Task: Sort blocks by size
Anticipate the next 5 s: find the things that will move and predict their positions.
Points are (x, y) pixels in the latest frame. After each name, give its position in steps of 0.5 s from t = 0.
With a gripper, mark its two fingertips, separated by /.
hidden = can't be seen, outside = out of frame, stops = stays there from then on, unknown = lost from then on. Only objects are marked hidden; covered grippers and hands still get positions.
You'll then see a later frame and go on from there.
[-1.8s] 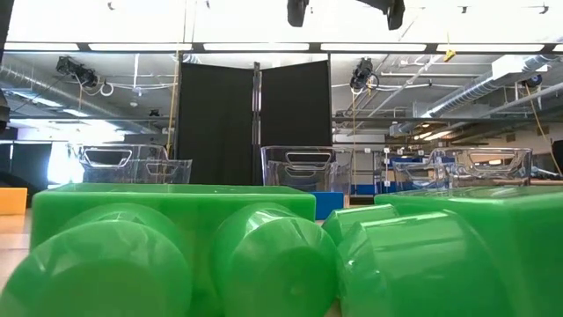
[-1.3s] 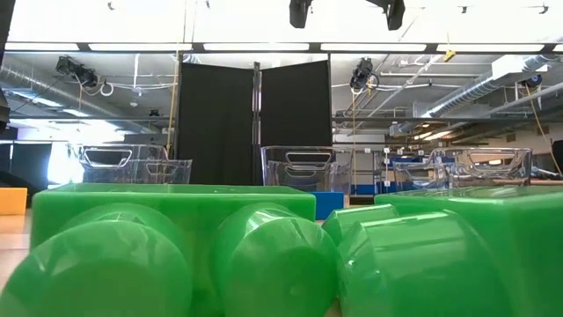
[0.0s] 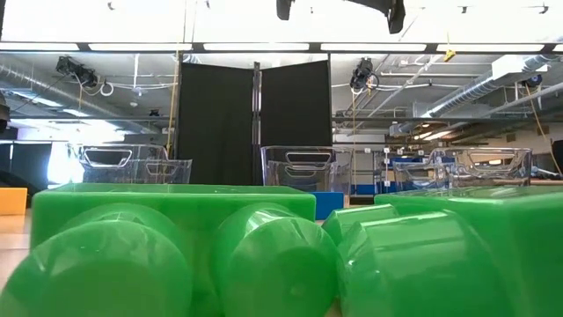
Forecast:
green toy block: hidden (384, 30) (409, 75) (433, 130) (443, 157) (451, 172) (458, 182) hidden hidden hidden hidden
robot's left gripper: outside (302, 20)/outside (277, 6)/outside outside outside outside outside outside outside outside (234, 11)/outside
robot's right gripper: outside (369, 15)/(372, 29) (407, 89)/(417, 91) (436, 142)/(448, 142) (439, 167)/(453, 166) (448, 181)/(461, 178) (453, 191)/(468, 188) (449, 187)/(469, 182) (441, 119)/(458, 122) (452, 53)/(464, 69) (400, 40)/(404, 63)

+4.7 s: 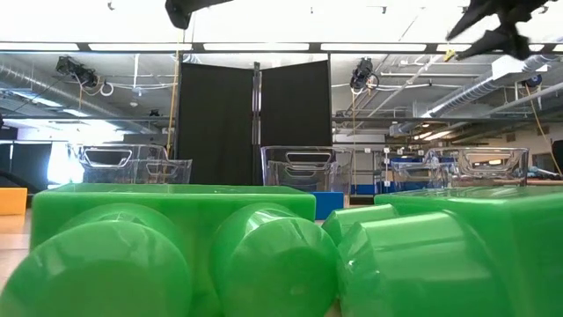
green toy block: (172, 255) (172, 255) (172, 255) (172, 255) (172, 255) (172, 255) (171, 252) (164, 234) (136, 225) (104, 199) (199, 133)
robot's left gripper: outside (233, 14)/outside (221, 39)/(218, 19) (202, 25)/(199, 9) outside (286, 18)/outside (224, 92)/outside (196, 236)/(187, 263) (181, 243)/(164, 267) (161, 211)/(158, 211) (228, 19)/(229, 16)
robot's right gripper: (443, 40)/(453, 59) (400, 62)/(404, 85) (436, 79)/(439, 90) (495, 106)/(497, 111) (532, 120)/(530, 123) outside/(561, 119) outside outside outside/(560, 115) outside/(559, 114) (546, 103)/(540, 106)

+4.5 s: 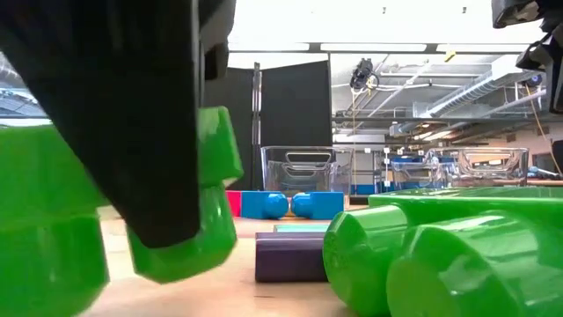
green toy block: (104, 199) (199, 133) (295, 67) (374, 66) (397, 55) (410, 31) (423, 2) (422, 0) (421, 0) hidden hidden
robot's left gripper: (161, 211)/(158, 211) (228, 19)/(229, 16) (310, 64)/(311, 63) (386, 56)/(387, 55) (414, 28)/(414, 27) (421, 5)/(421, 3) outside outside outside outside (383, 38)/(386, 25)
robot's right gripper: outside/(559, 114) (546, 103)/(540, 106) (535, 90)/(531, 95) (510, 95)/(512, 98) (454, 66)/(459, 72) (440, 4)/(450, 33) outside/(426, 16) outside/(413, 9) outside/(413, 7) outside/(416, 5) (421, 14)/(427, 28)

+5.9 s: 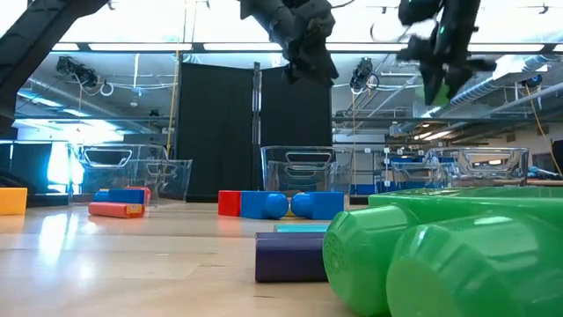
green toy block: (434, 91) (436, 141) (452, 172) (451, 177) stops
robot's left gripper: (330, 85)/(334, 77) (286, 98)/(292, 89) (238, 43)/(243, 33) (208, 59)/(213, 51) (195, 63)/(202, 54) (193, 65)/(201, 53) (193, 62)/(201, 49) (198, 52)/(207, 37) (201, 52)/(210, 37) (201, 52)/(210, 37) (205, 48)/(214, 32)
robot's right gripper: (430, 107)/(443, 108) (438, 153)/(451, 153) (446, 184)/(463, 184) (440, 180)/(464, 182) (420, 109)/(440, 117) (449, 21)/(454, 44) (492, 23)/(483, 47) outside/(546, 117) outside outside outside

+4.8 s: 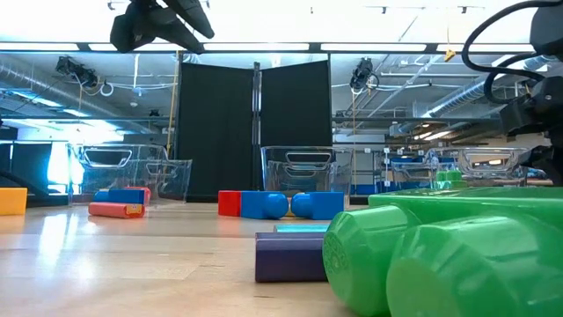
flat yellow block: hidden hidden hidden (401, 55) (310, 92) (306, 174) (308, 196) stops
robot's left gripper: (202, 51)/(211, 36) (205, 48)/(213, 33) (207, 47)/(211, 35) (180, 45)/(177, 33) (154, 35)/(147, 23) (142, 33)/(132, 22) (135, 33)/(125, 22) (135, 33)/(126, 22) (136, 31)/(127, 20) (141, 22)/(131, 9) (147, 6)/outside
robot's right gripper: outside outside (540, 163)/(526, 168) (402, 56)/(403, 65) (306, 94)/(312, 98) (307, 178)/(315, 179) (301, 189)/(312, 192) (301, 152)/(312, 156) (315, 101)/(326, 103) (320, 50)/(328, 56) (326, 102)/(334, 109)

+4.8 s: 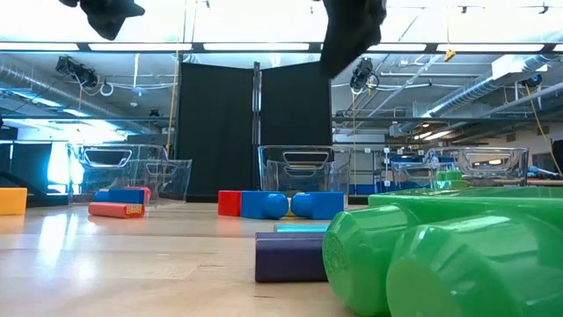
blue toy block: (318, 205) (318, 205) (318, 205) (321, 205) (328, 204) (300, 107) hidden hidden hidden hidden hidden
blue toy block: (264, 205) (264, 205) (264, 205) (260, 205) (252, 206) stops
robot's left gripper: (145, 11)/outside outside (159, 2)/outside (168, 19)/(163, 7) (170, 20)/(165, 8) (173, 13)/outside outside outside outside outside outside
robot's right gripper: (324, 72)/(331, 79) (341, 132)/(344, 134) (311, 163)/(309, 163) (317, 213)/(314, 208) (323, 210)/(321, 208) (294, 109)/(295, 116) outside outside outside outside outside

